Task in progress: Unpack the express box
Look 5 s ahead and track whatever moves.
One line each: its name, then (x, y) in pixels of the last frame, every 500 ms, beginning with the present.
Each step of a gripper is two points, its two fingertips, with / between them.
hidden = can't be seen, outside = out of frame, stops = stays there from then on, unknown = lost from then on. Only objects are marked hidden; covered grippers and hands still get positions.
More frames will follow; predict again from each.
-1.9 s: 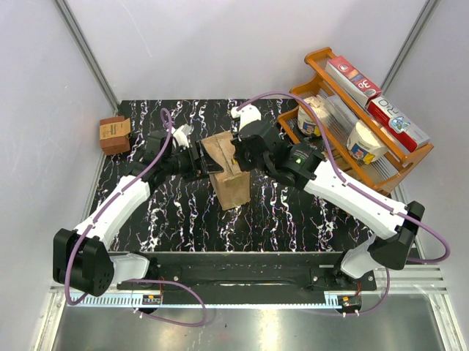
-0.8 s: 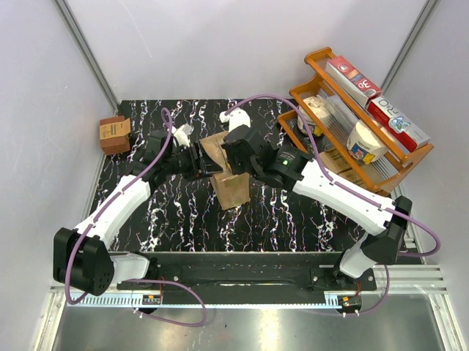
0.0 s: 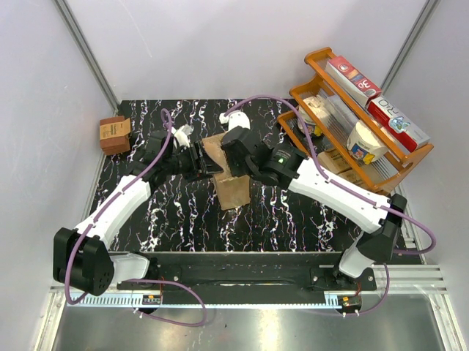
brown cardboard express box: (228, 171) (235, 175) (236, 177) (236, 177) (233, 181) (231, 180) stops
yellow utility knife: hidden (235, 170) (236, 170) (259, 166) hidden (246, 146) (256, 144) (258, 162) (255, 177) (252, 175) (250, 173)
robot's left gripper: (211, 174)/(221, 169) (214, 176)/(224, 170) (214, 174)/(224, 169) (212, 175)/(223, 171) (217, 184)/(227, 181) (216, 188)/(230, 183) (220, 189)/(234, 180) (224, 194)/(237, 180) stops
robot's right gripper: (232, 163)/(234, 162) (234, 167)/(236, 166) (235, 166)/(237, 166) (257, 160)/(259, 159) (256, 159)/(258, 159) (238, 144)/(240, 143) (252, 137)/(254, 136) (249, 169)/(250, 168) (251, 173)/(252, 172) (248, 171)/(250, 170) (246, 169)/(247, 168)

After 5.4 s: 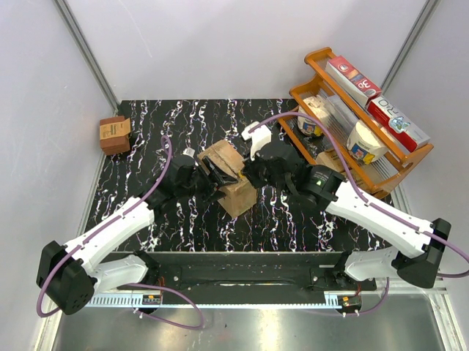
yellow utility knife: (249, 174) (244, 173) hidden hidden (281, 181) (282, 183) (278, 186) stops
robot's left gripper: (225, 193)/(236, 181) (224, 192)/(235, 180) (224, 192)/(236, 179) (207, 181)/(223, 169) (191, 181)/(208, 168) (190, 181)/(208, 168) (191, 182)/(209, 169) (196, 181)/(214, 169) (207, 179)/(222, 167) (207, 181)/(220, 171) (206, 178)/(217, 170)
robot's right gripper: (244, 170)/(246, 169) (240, 170)/(242, 169) (254, 147)/(256, 146) (277, 163)/(279, 162) (289, 181)/(291, 181) (285, 189)/(297, 186) (274, 178)/(291, 174) (261, 153)/(279, 149) (227, 166)/(243, 153) (227, 167)/(241, 152) (230, 156)/(244, 144)

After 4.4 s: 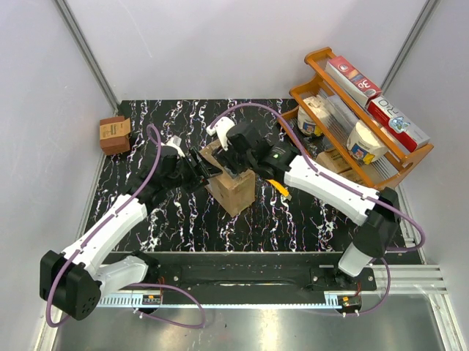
robot's left gripper: (208, 181)/(220, 171) (207, 179)/(218, 171) (205, 178)/(216, 171) (205, 178)/(216, 171) (205, 176)/(217, 169) (204, 177)/(217, 169) (204, 177)/(217, 169) (204, 177)/(217, 169) (203, 178)/(217, 170) (202, 178)/(219, 169) (199, 167)/(219, 158)
robot's right gripper: (227, 165)/(241, 151) (228, 160)/(243, 147) (241, 143)/(257, 133) (244, 148)/(255, 141) (239, 149)/(255, 139) (232, 152)/(236, 148) (229, 153)/(238, 146) (234, 150)/(247, 141) (231, 164)/(245, 153) (234, 164)/(237, 162) (238, 168)/(238, 168)

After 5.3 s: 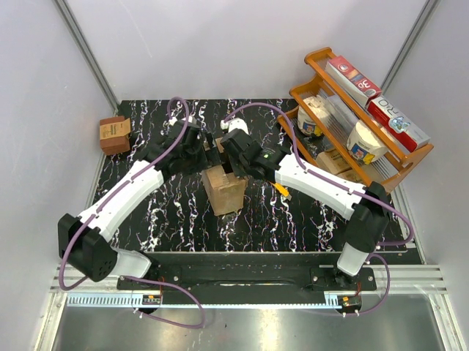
brown cardboard express box: (224, 176) (224, 176) (222, 175) (221, 175) (222, 175) (223, 175) (222, 175) (218, 178) stops
robot's left gripper: (200, 168)/(222, 160) (196, 163)/(217, 156) (173, 172)/(194, 164) (184, 173)/(195, 169) (192, 162)/(202, 159) (201, 168)/(210, 165) (200, 166)/(200, 166) (197, 165)/(198, 165) (198, 168)/(198, 168) stops
robot's right gripper: (239, 166)/(239, 166) (239, 166)/(239, 166) (240, 166)/(240, 166) (240, 166)/(240, 166) (239, 166)/(239, 166) (239, 166)/(239, 166) (227, 158)/(241, 153) (221, 157)/(222, 157) (215, 168)/(215, 168) (217, 157)/(217, 157) (219, 142)/(222, 141)

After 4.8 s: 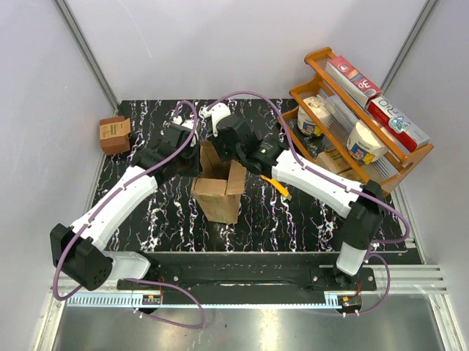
brown cardboard express box: (218, 182) (218, 181) (217, 182) (214, 185) (218, 174) (217, 169) (218, 168) (215, 165) (213, 165) (213, 164) (216, 162)
robot's left gripper: (200, 170)/(201, 170) (201, 170)/(201, 170) (201, 170)/(201, 170) (194, 164)/(208, 164) (179, 160)/(204, 155) (183, 169)/(209, 163) (188, 169)/(209, 165) (170, 161)/(192, 154) (168, 168)/(180, 164) (175, 169)/(177, 168) (178, 163)/(191, 159)
robot's right gripper: (218, 147)/(219, 146) (217, 144)/(227, 137) (219, 151)/(226, 145) (227, 151)/(227, 151) (243, 151)/(243, 151) (245, 152)/(245, 152) stops

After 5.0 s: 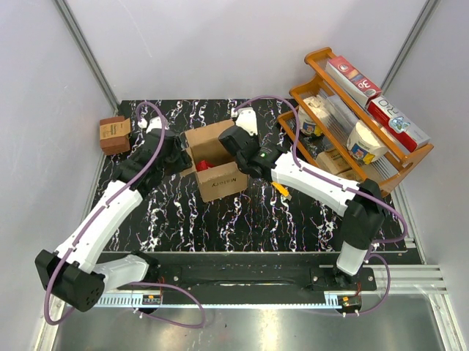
brown cardboard express box: (216, 162) (217, 162) (217, 160) (218, 160) (216, 160) (214, 163) (215, 166) (219, 170) (224, 173) stops
small red package: (207, 170) (207, 170) (206, 168) (207, 167) (205, 166) (202, 166) (213, 178) (223, 184) (233, 190) (237, 190) (237, 190)
robot's left gripper: (178, 163)/(190, 159) (188, 166)/(199, 162) (187, 161)/(188, 161) (190, 158)/(191, 158) (187, 152)/(188, 152) (188, 147)/(189, 148) (189, 150)/(190, 151) (195, 155)/(196, 156) (199, 154)/(201, 155) stops
robot's right gripper: (247, 149)/(247, 149) (246, 149)/(246, 149) (236, 150)/(245, 148) (233, 161)/(241, 154) (224, 187)/(231, 180) (217, 188)/(224, 182) (216, 190)/(226, 184) (228, 185)/(239, 178) (233, 191)/(245, 180) (227, 191)/(240, 179) (228, 189)/(238, 179)

